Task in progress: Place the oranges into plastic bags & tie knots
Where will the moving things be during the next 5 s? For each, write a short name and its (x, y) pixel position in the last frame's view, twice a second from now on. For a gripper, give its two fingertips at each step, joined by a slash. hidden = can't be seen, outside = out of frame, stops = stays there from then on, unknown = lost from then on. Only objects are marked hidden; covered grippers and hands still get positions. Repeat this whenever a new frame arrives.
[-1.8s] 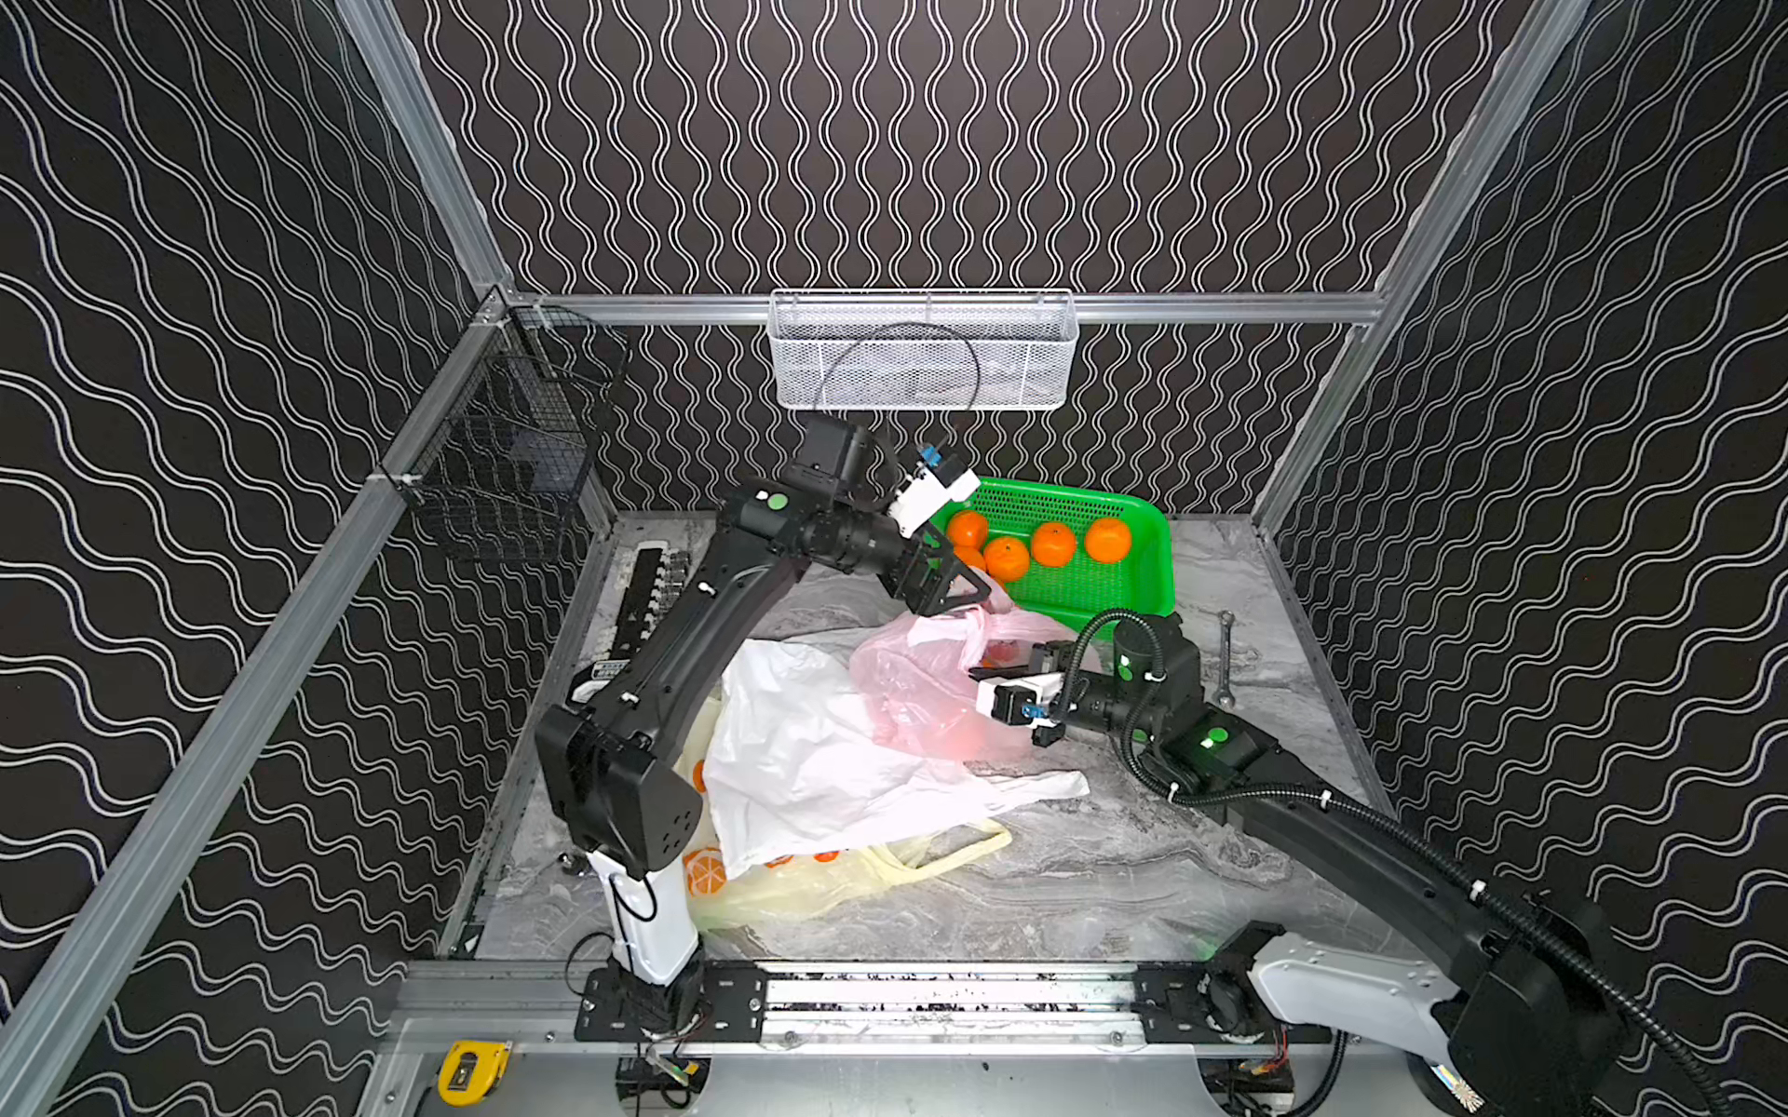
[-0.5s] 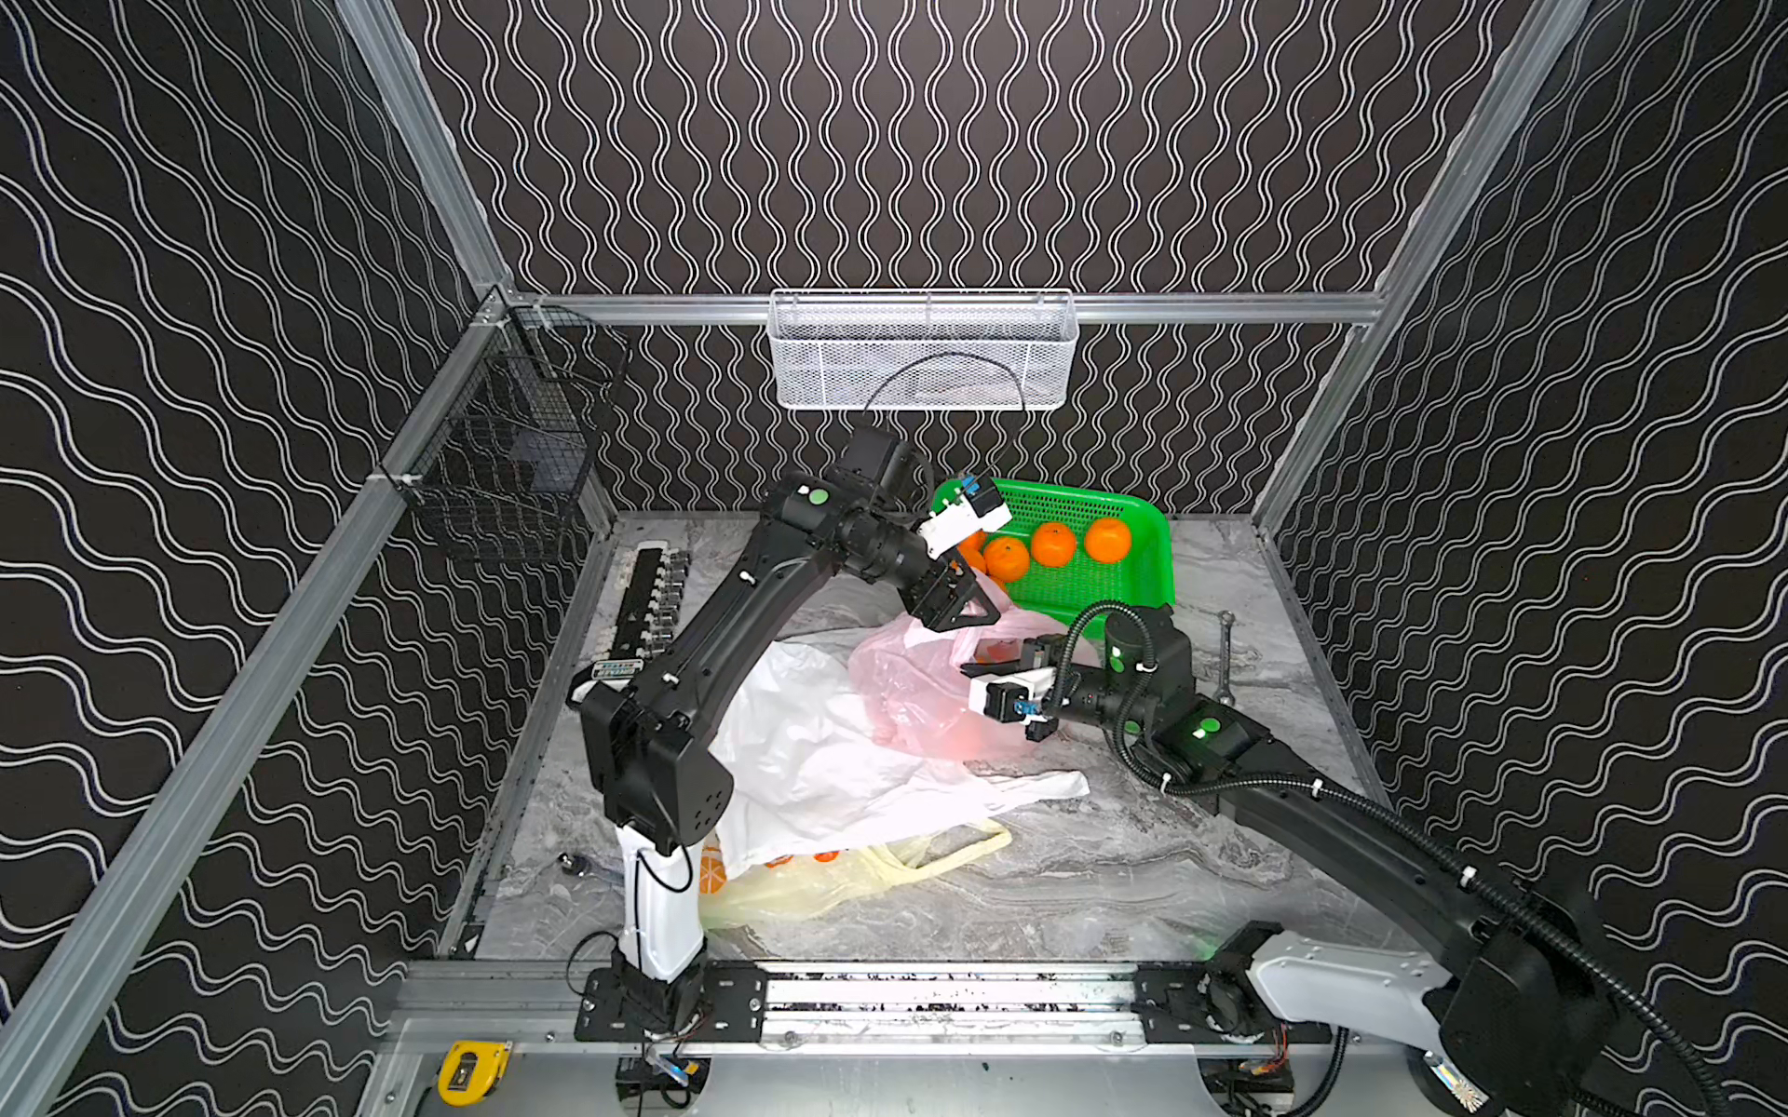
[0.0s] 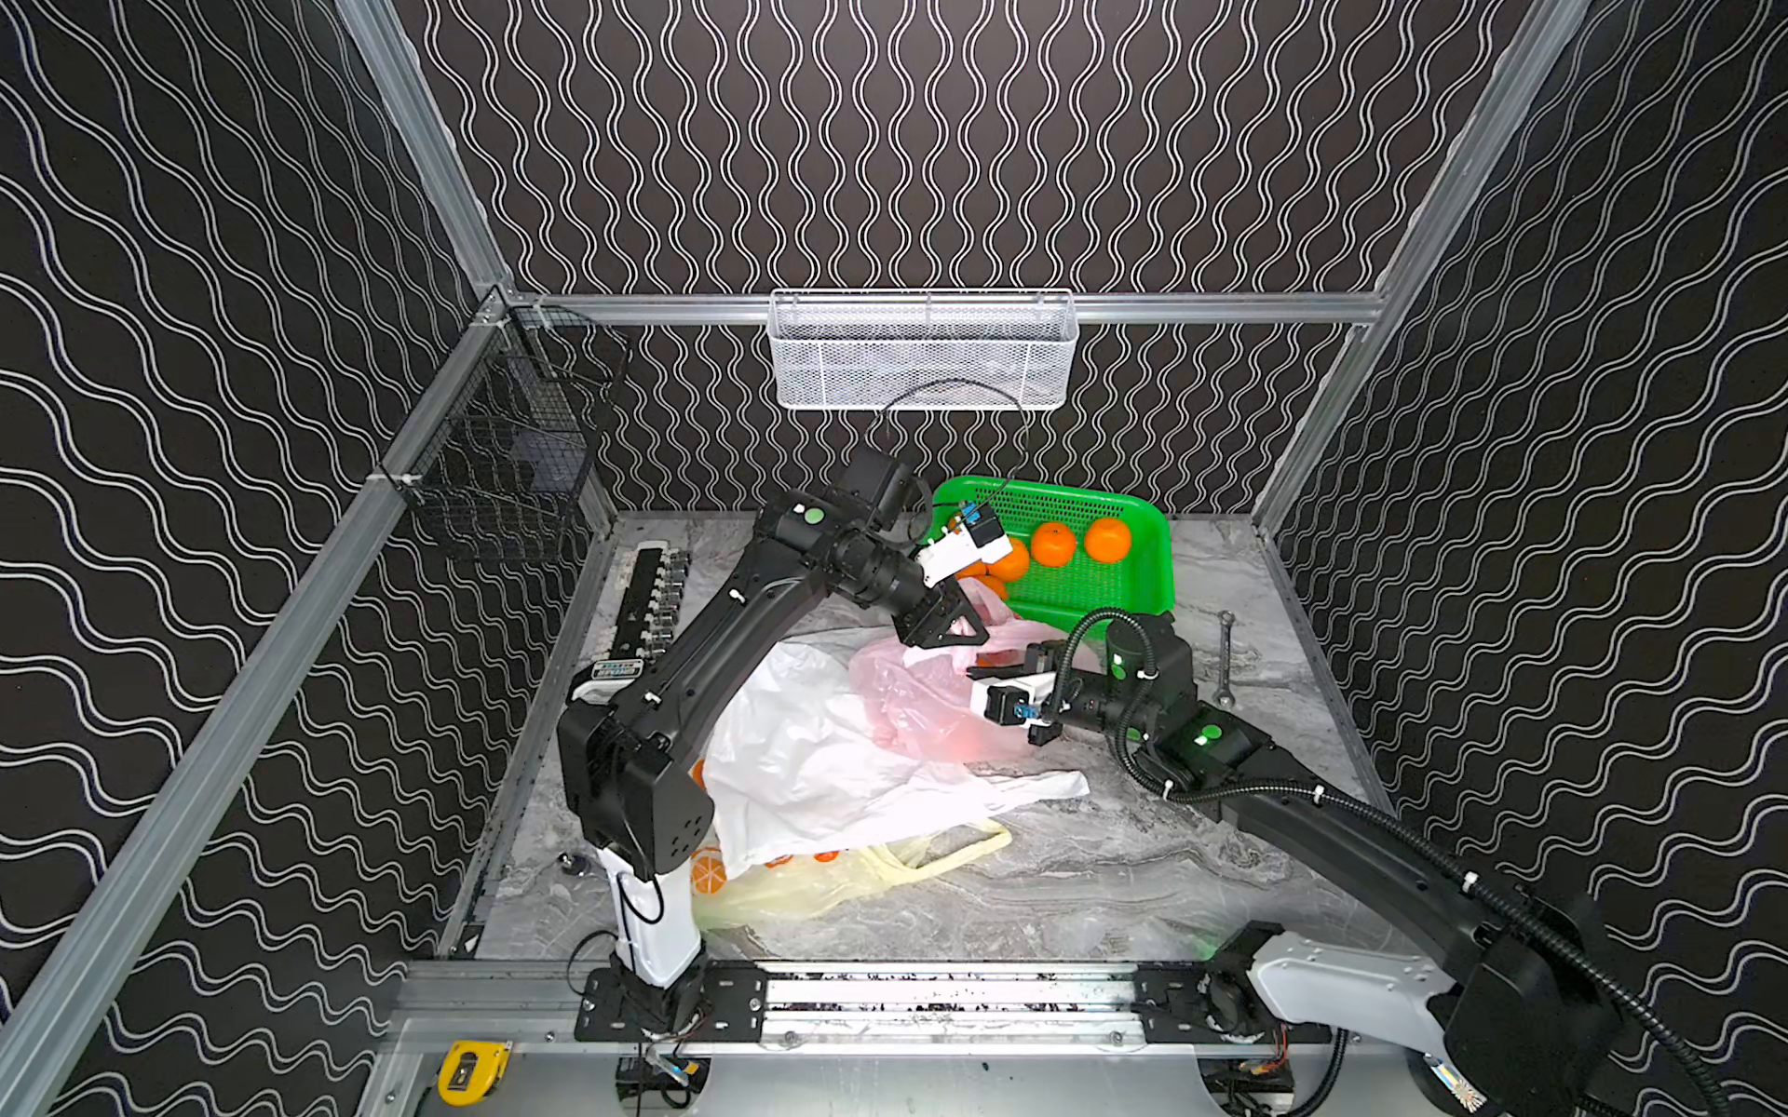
robot's left gripper: (979, 623)/(986, 638) (973, 625)/(982, 645) (972, 634)/(981, 654) (973, 651)/(974, 652) (977, 652)/(977, 652) (980, 660)/(980, 660) (982, 662)/(984, 673) (978, 661)/(985, 691) (973, 677)/(979, 700) (977, 686)/(978, 686) (975, 668)/(975, 668)
robot's right gripper: (969, 672)/(970, 670) (977, 670)/(977, 669) (984, 670)/(985, 669) (990, 688)/(995, 659) (1003, 703)/(1024, 647) (996, 683)/(1011, 640) (995, 674)/(1001, 655) (998, 666)/(999, 663) (997, 662)/(999, 659) (1002, 673)/(1013, 646) (1075, 590)/(1104, 570)

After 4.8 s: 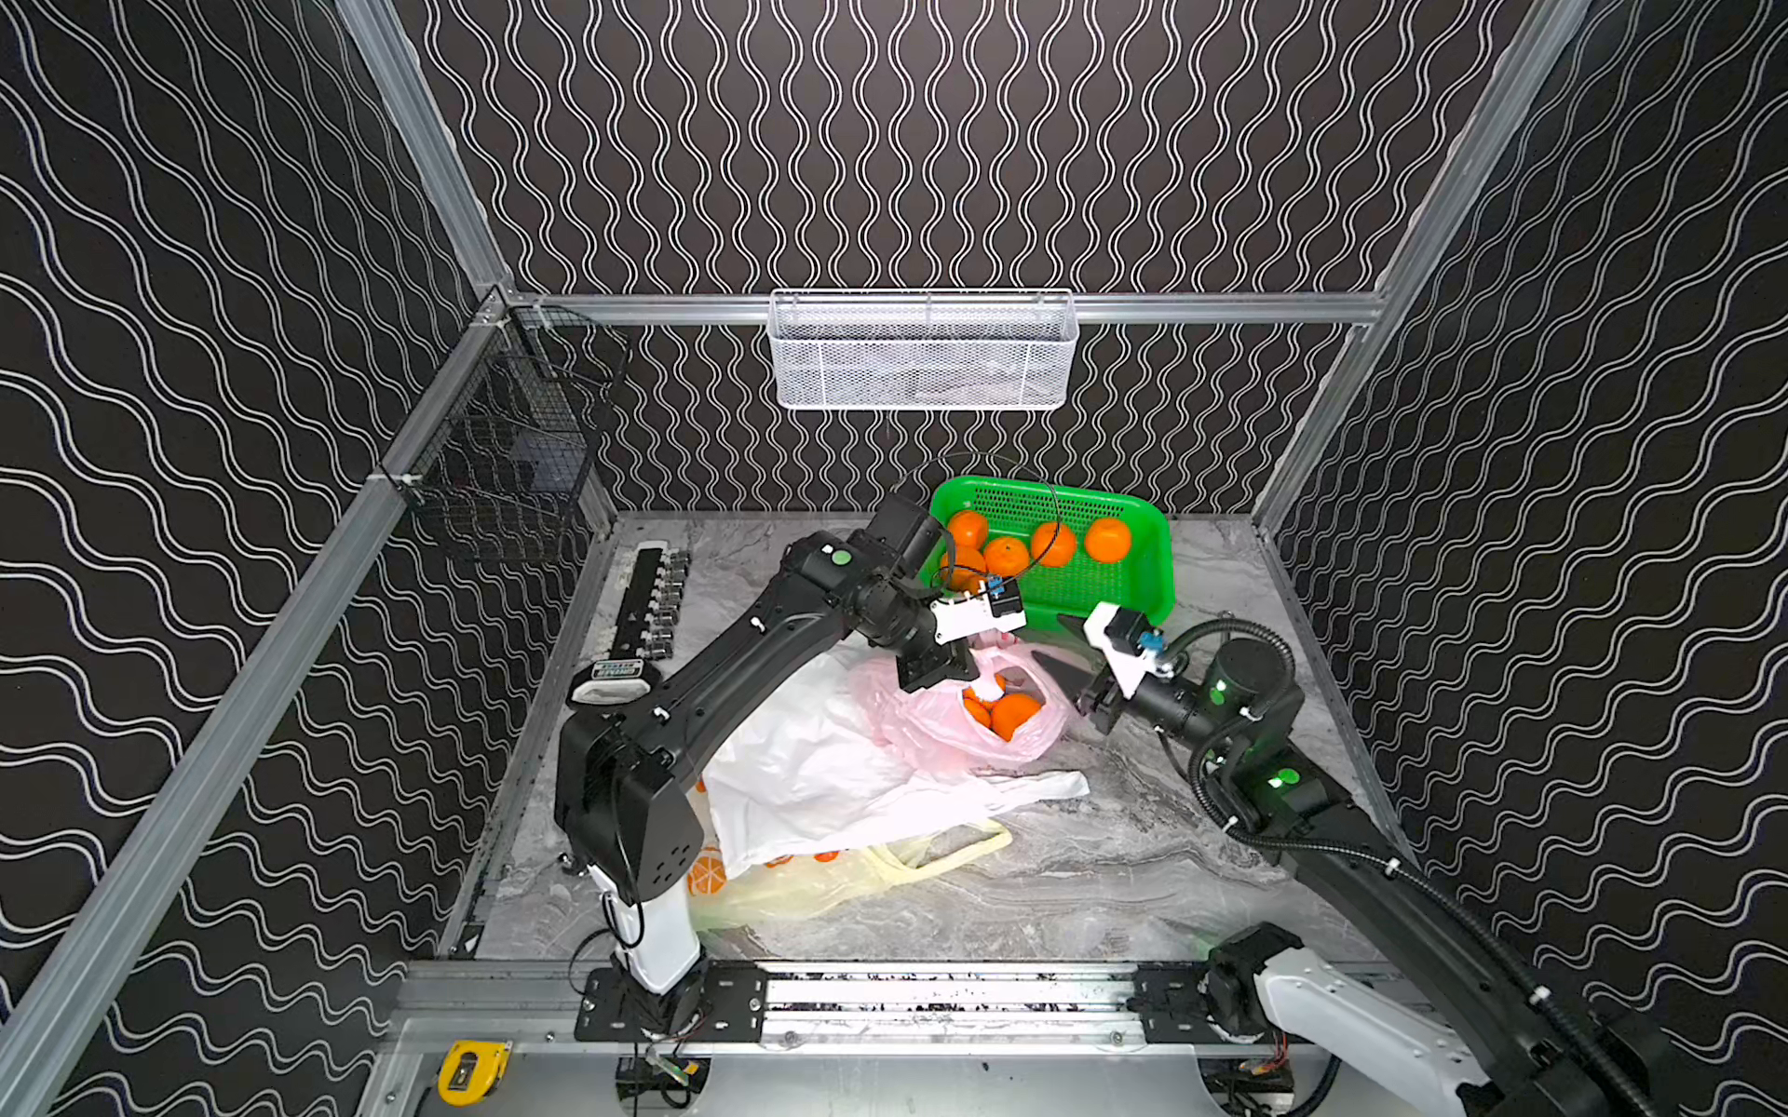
robot's left gripper: (978, 676)/(978, 676) (971, 665)/(971, 665) (971, 674)/(971, 674) (969, 678)/(969, 678) (966, 678)/(966, 698) (956, 680)/(955, 701) (948, 681)/(948, 682) (951, 652)/(951, 652) (959, 622)/(959, 623) (953, 623)/(953, 623) (949, 601)/(949, 601)
robot's right gripper: (1037, 647)/(1062, 615) (1050, 604)/(1079, 579) (1002, 701)/(1040, 652) (983, 683)/(1025, 647) (985, 667)/(1002, 652) (983, 676)/(997, 662) (987, 687)/(1013, 659) (1045, 618)/(1070, 603) (999, 582)/(1007, 572) (966, 581)/(970, 569) (970, 612)/(973, 595)

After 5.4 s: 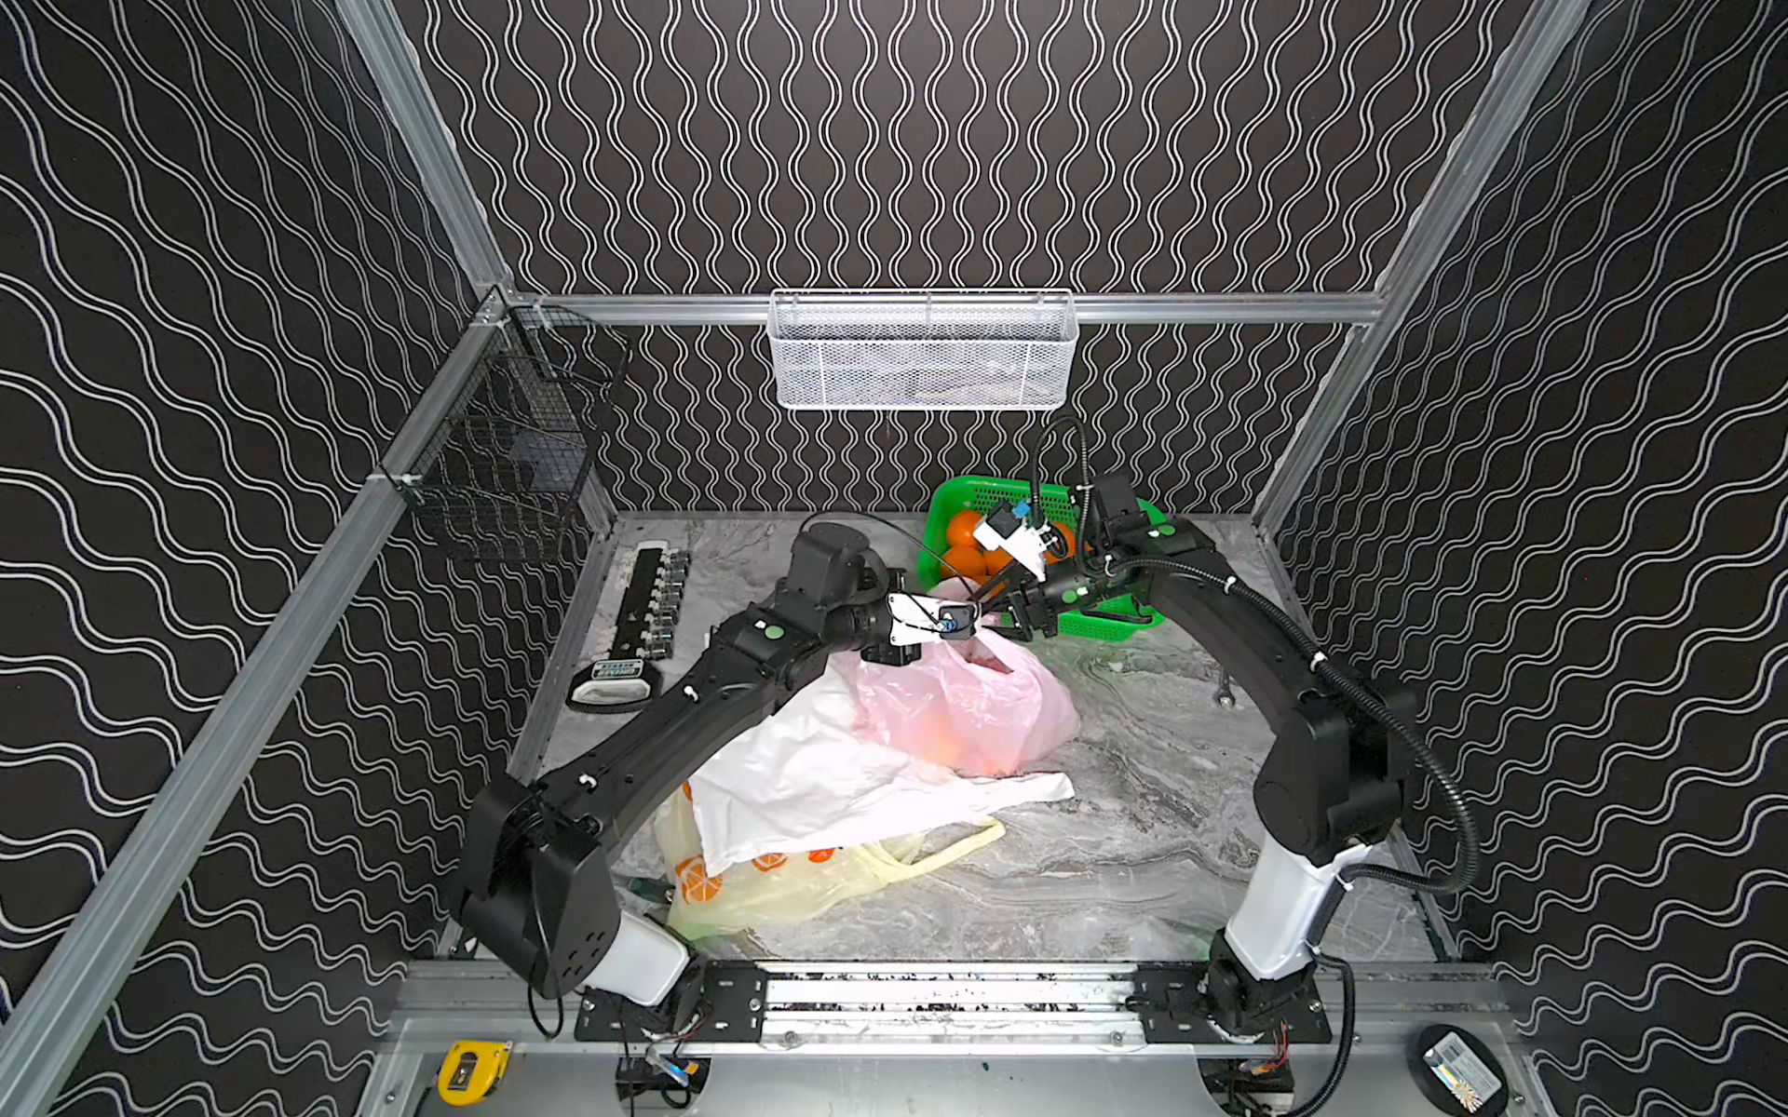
robot's left gripper: (944, 604)/(944, 604) (939, 610)/(939, 611) (934, 604)/(934, 605) (936, 603)/(936, 603) (935, 605)/(935, 605) (934, 606)/(934, 606) (926, 604)/(926, 604) (925, 608)/(925, 608) (923, 624)/(924, 630) (912, 619)/(917, 665) (855, 657)/(877, 696)
robot's right gripper: (963, 628)/(967, 607) (985, 578)/(996, 559) (976, 572)/(985, 556) (964, 615)/(974, 593) (945, 642)/(955, 609) (932, 644)/(942, 612) (931, 633)/(938, 608) (931, 622)/(932, 618) (941, 629)/(941, 628) (949, 651)/(950, 649) (949, 652)/(950, 651)

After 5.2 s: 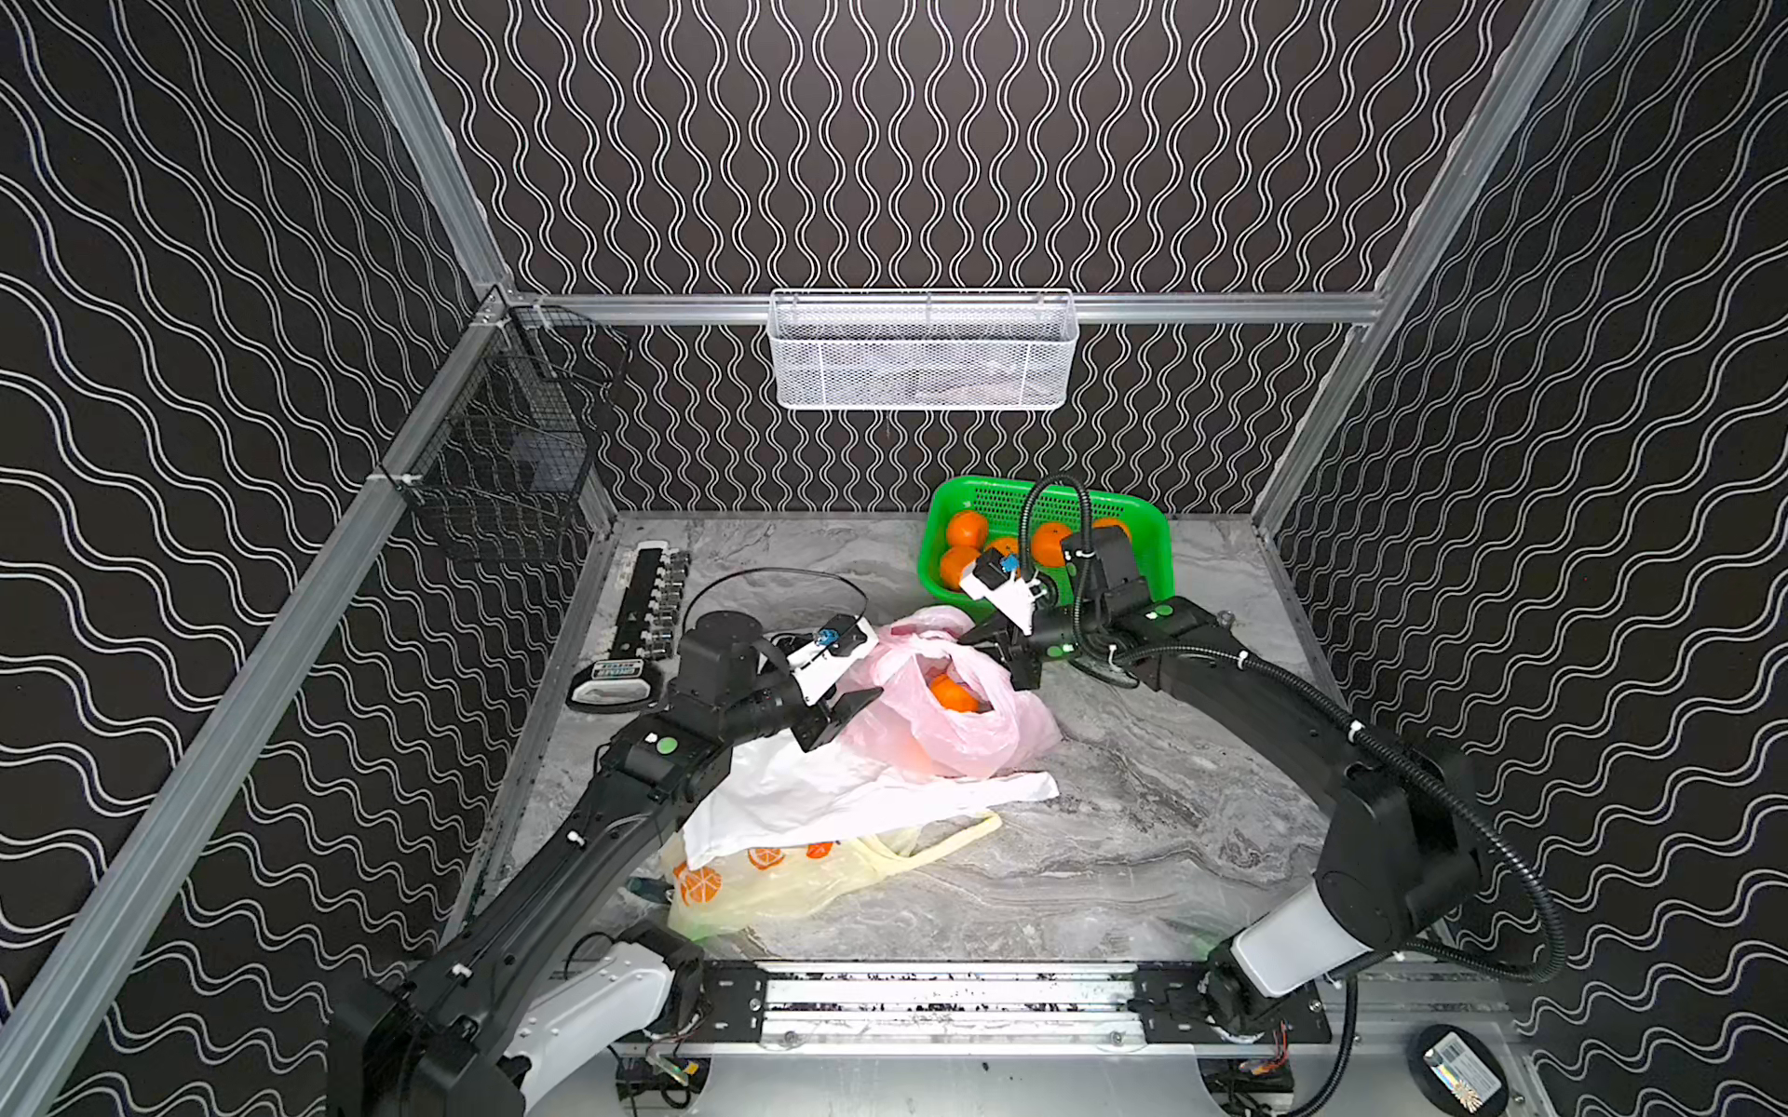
pink plastic bag: (947, 701) (947, 701) (950, 701) (953, 695) (956, 693) (956, 694) (956, 695) (956, 695) (953, 701) (978, 676) (1145, 644)
robot's left gripper: (857, 652)/(880, 688) (884, 655)/(902, 684) (888, 669)/(889, 670) (881, 692)/(881, 692) (845, 681)/(845, 681) (824, 689)/(826, 690) (790, 646)/(850, 649) (788, 639)/(838, 628) (762, 656)/(810, 640) (766, 625)/(823, 621) (925, 629)/(989, 656)
robot's right gripper: (949, 652)/(949, 651) (948, 654)/(949, 652) (956, 644)/(956, 643) (1016, 601)/(1018, 600) (1084, 611)/(1086, 611) (1094, 632)/(1114, 630) (1064, 614)/(1124, 600) (925, 663)/(967, 620) (931, 673)/(955, 649) (984, 633)/(986, 632) (1188, 605)/(1190, 606)

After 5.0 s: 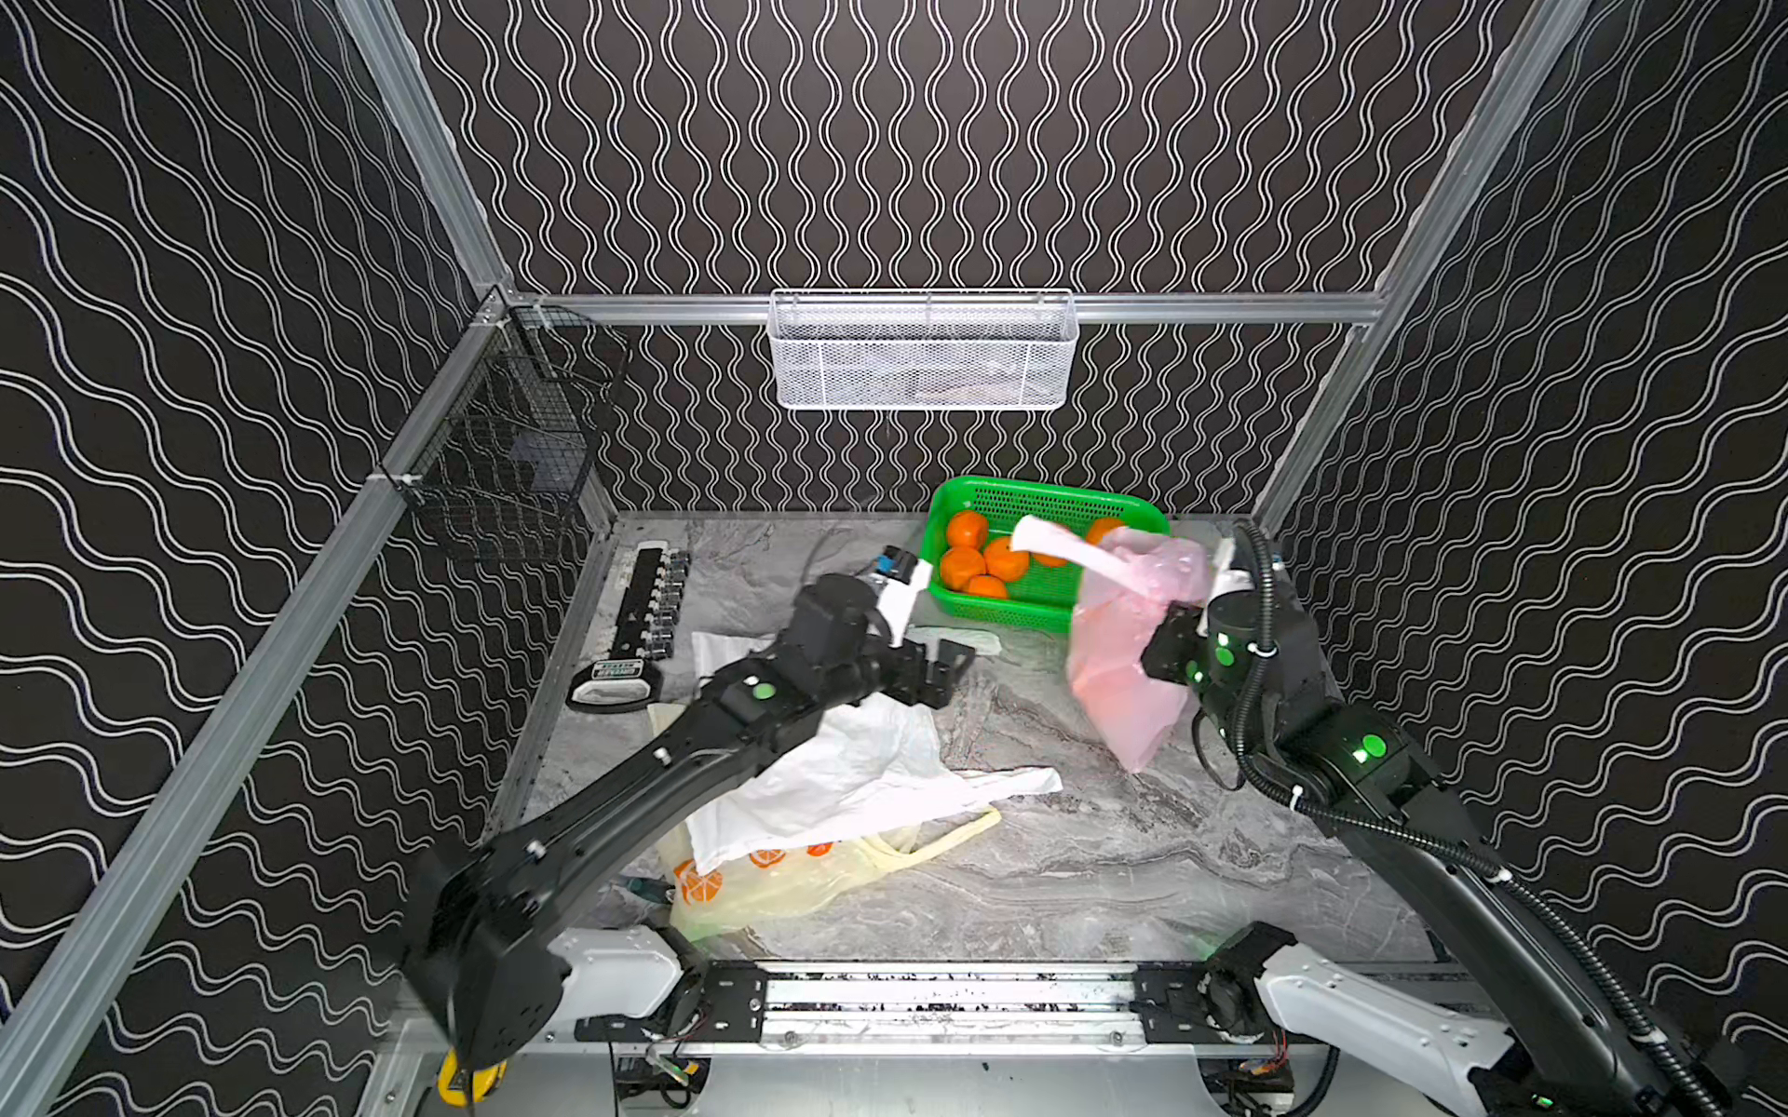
pink plastic bag: (1134, 642) (1239, 661) (1251, 667) (1260, 668) stops
white plastic bag: (830, 748) (830, 748) (830, 748) (830, 748) (830, 748) (830, 748) (833, 748) (843, 731) (882, 697) (925, 675) (946, 663)
robot's left gripper: (910, 627)/(973, 652) (1036, 658)/(1098, 698) (1024, 663)/(1088, 700) (895, 655)/(966, 678) (857, 710)/(914, 723) (885, 716)/(939, 729) (893, 736)/(918, 740) (882, 693)/(882, 693) (915, 644)/(915, 644) (933, 629)/(933, 629) (936, 622)/(936, 622)
robot's right gripper: (1173, 607)/(1175, 608) (1302, 620)/(1304, 622) (1279, 581)/(1334, 639) (1141, 560)/(1213, 588) (1034, 631)/(1084, 648) (1060, 638)/(1106, 656) (1069, 641)/(1108, 658) (1111, 643)/(1140, 661) (1087, 641)/(1121, 677) (1018, 644)/(1033, 675) (1002, 655)/(1004, 658)

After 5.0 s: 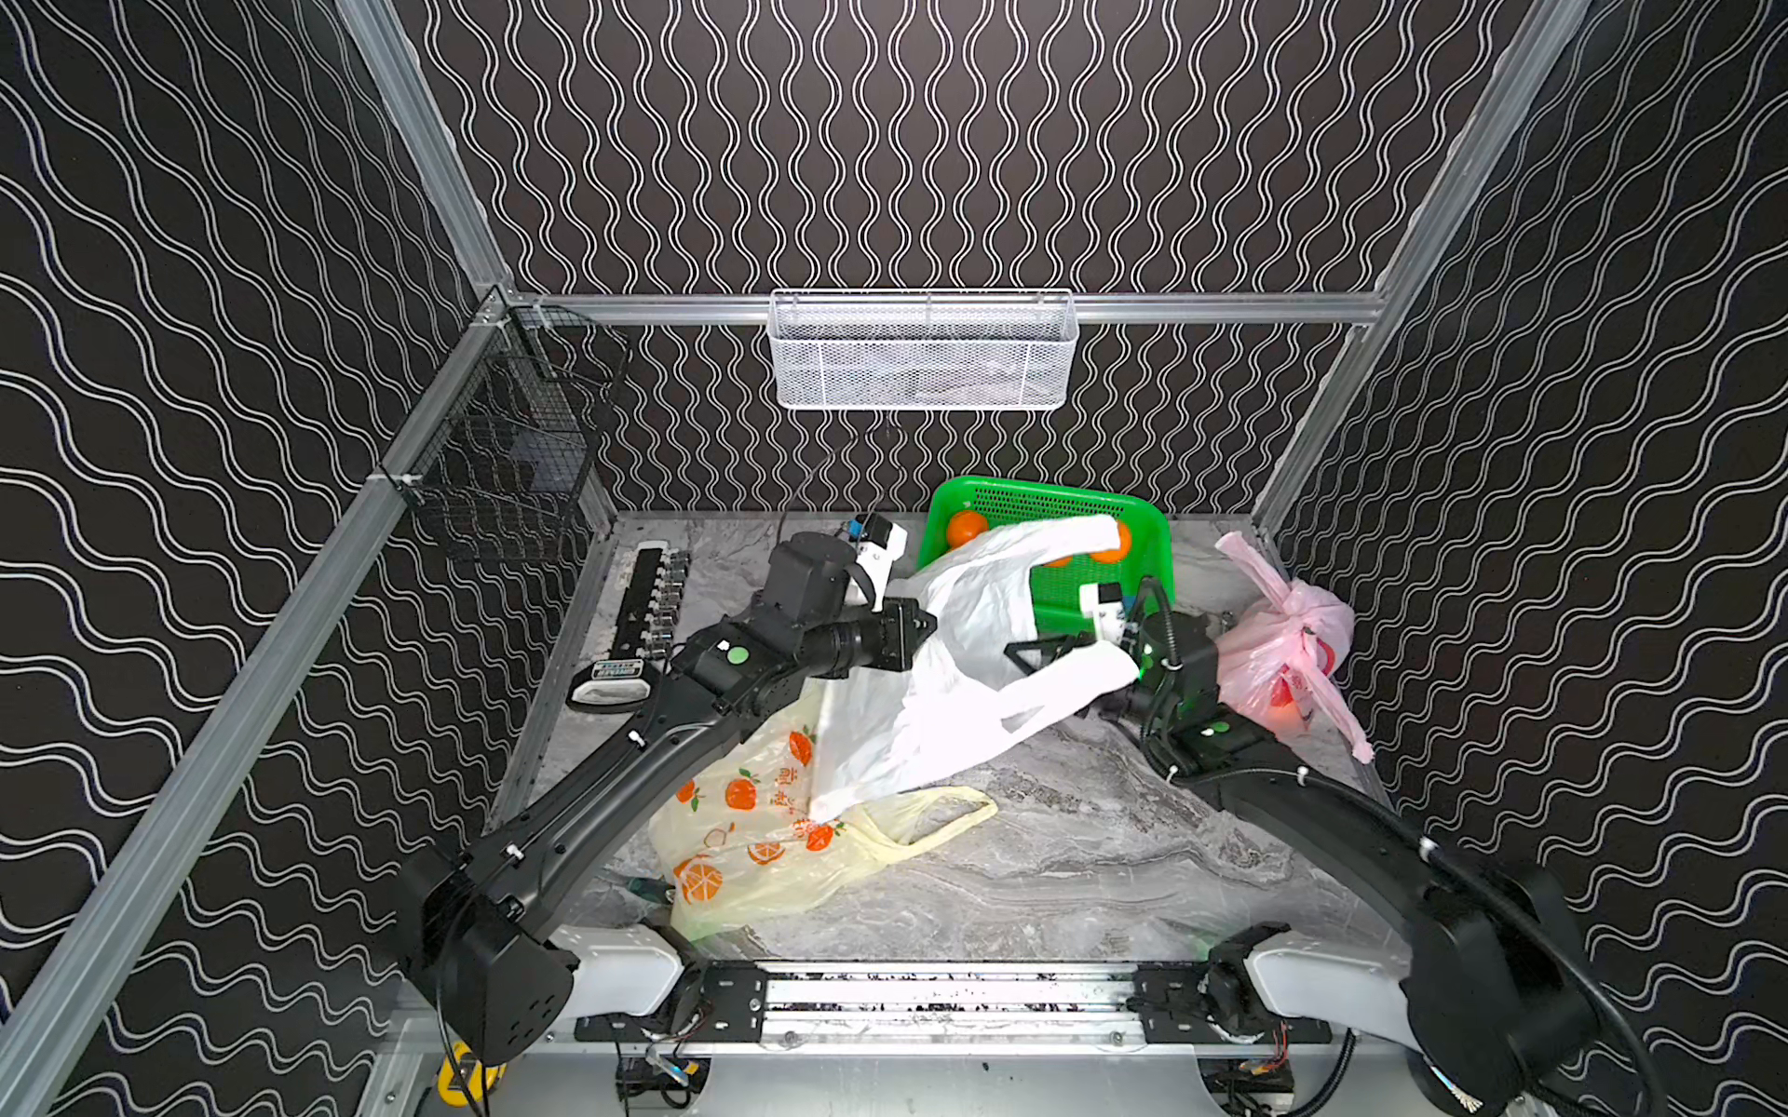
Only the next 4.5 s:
white plastic bag: (947, 662) (972, 635) (975, 638) (969, 618) (961, 592) (935, 636) (929, 639) (916, 630) (905, 626) (901, 627)
robot's left gripper: (935, 618)/(935, 618) (901, 604)/(939, 603) (925, 602)/(996, 615) (933, 617)/(957, 623) (877, 565)/(877, 565) (838, 619)/(838, 619) (853, 621)/(853, 621) (849, 612)/(849, 612) stops
robot's right gripper: (1006, 649)/(1007, 650) (1008, 620)/(1010, 620) (995, 625)/(996, 626) (997, 622)/(999, 623) (1008, 581)/(1010, 581) (991, 615)/(998, 619) (1055, 558)/(1106, 573) (1047, 534)/(1096, 560) (1022, 543)/(1069, 568) (1138, 564)/(1193, 597)

